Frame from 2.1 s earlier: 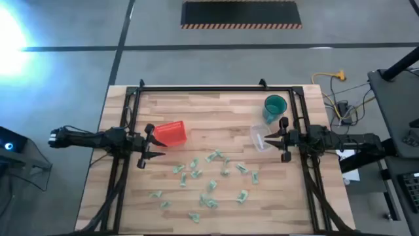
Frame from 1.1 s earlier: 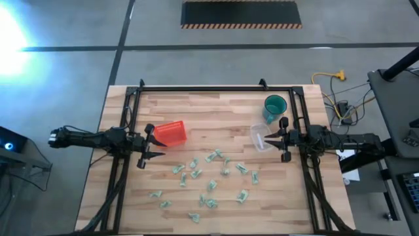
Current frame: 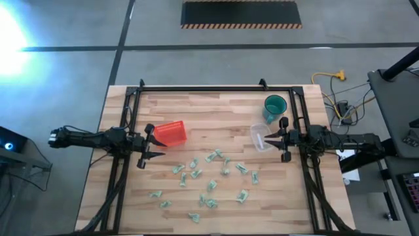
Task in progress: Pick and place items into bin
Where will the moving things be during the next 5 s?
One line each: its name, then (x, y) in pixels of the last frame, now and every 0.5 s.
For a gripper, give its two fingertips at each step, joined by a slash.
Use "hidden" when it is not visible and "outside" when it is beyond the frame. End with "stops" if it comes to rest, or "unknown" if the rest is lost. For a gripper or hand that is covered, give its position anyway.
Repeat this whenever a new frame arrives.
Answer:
robot's left gripper: (167, 148)/(166, 154) (167, 148)/(166, 154) (167, 148)/(166, 154) (167, 147)/(165, 153) (166, 143)/(165, 149) (167, 144)/(166, 150) (166, 135)/(166, 141) (168, 149)/(166, 155) (180, 153)/(178, 159) (193, 159)/(192, 165) (197, 166)/(197, 172)

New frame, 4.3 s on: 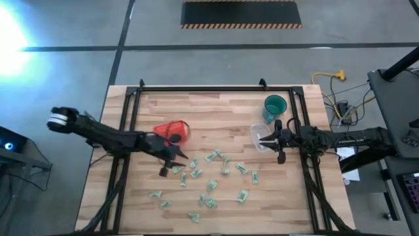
robot's left gripper: (188, 160)/(186, 165) (196, 165)/(195, 171) (197, 167)/(197, 172) (199, 170)/(199, 176) (198, 170)/(197, 176) (196, 172)/(196, 172) (198, 162)/(198, 162) (182, 143)/(182, 143) (171, 134)/(171, 134) (168, 127)/(170, 131) (175, 135)/(177, 141)
robot's right gripper: (259, 143)/(259, 141) (259, 143)/(259, 141) (259, 143)/(259, 141) (259, 143)/(259, 141) (259, 143)/(259, 141) (259, 143)/(259, 141) (259, 143)/(259, 141) (259, 143)/(259, 141) (259, 143)/(259, 140) (259, 143)/(258, 140) (257, 154)/(256, 151)

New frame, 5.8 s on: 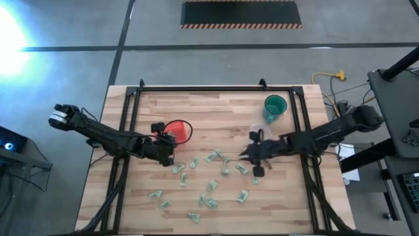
green wrapped candy: (242, 168) hidden hidden hidden hidden hidden hidden hidden hidden (261, 138) (261, 138)
robot's right gripper: (239, 159)/(239, 156) (238, 164)/(238, 162) (238, 169)/(239, 164) (240, 168)/(242, 161) (240, 168)/(241, 164) (240, 167)/(240, 167) (236, 168)/(236, 168) (242, 156)/(242, 156) (257, 143)/(257, 142) (264, 137)/(264, 137) (262, 137)/(263, 136)

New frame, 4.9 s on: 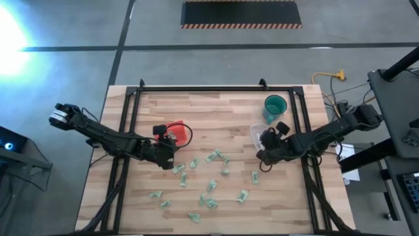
green wrapped candy: (178, 168) (178, 168) (178, 168) hidden hidden hidden hidden hidden hidden hidden (174, 137)
robot's left gripper: (178, 141)/(179, 147) (178, 141)/(179, 147) (177, 156)/(177, 162) (179, 162)/(179, 168) (179, 164)/(179, 169) (179, 167)/(179, 168) (180, 166)/(180, 166) (185, 151)/(185, 151) (177, 135)/(177, 135) (168, 132)/(168, 132) (166, 130)/(167, 133)
robot's right gripper: (262, 136)/(263, 136) (261, 137)/(264, 133) (255, 142)/(258, 137) (255, 143)/(257, 139) (255, 143)/(257, 139) (254, 143)/(257, 139) (254, 143)/(256, 139) (254, 143)/(256, 140) (254, 143)/(256, 140) (253, 143)/(254, 140) (242, 154)/(243, 151)

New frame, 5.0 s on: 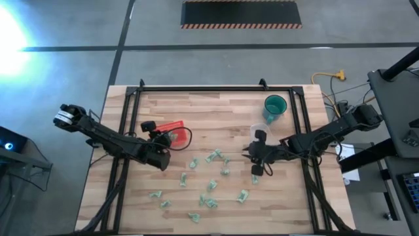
green wrapped candy: (226, 161) (226, 161) (226, 161) (226, 161) (226, 161) (226, 161) (226, 161) (234, 153) (249, 144) (257, 139) hidden
robot's left gripper: (166, 130)/(167, 133) (169, 131)/(171, 136) (173, 139)/(175, 144) stops
robot's right gripper: (242, 154)/(243, 151) (237, 164)/(237, 161) (228, 164)/(227, 161) (227, 162)/(226, 159) (226, 162)/(225, 159) (226, 163)/(226, 161) (225, 162)/(225, 162) (230, 154)/(230, 154) (250, 144)/(250, 144) (259, 141)/(259, 141) (263, 138)/(264, 136)

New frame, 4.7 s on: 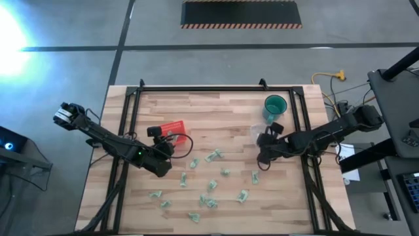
robot's left gripper: (173, 139)/(174, 145) (175, 142)/(176, 148) (186, 158)/(186, 163) (193, 157)/(193, 163) (194, 156)/(194, 161) (194, 156)/(195, 162) (195, 158)/(195, 161) (196, 158)/(196, 158) (195, 136)/(195, 136) (173, 126)/(173, 126) (166, 129)/(166, 129)
robot's right gripper: (259, 139)/(259, 139) (262, 139)/(264, 135) (257, 140)/(259, 136) (250, 143)/(252, 139) stops

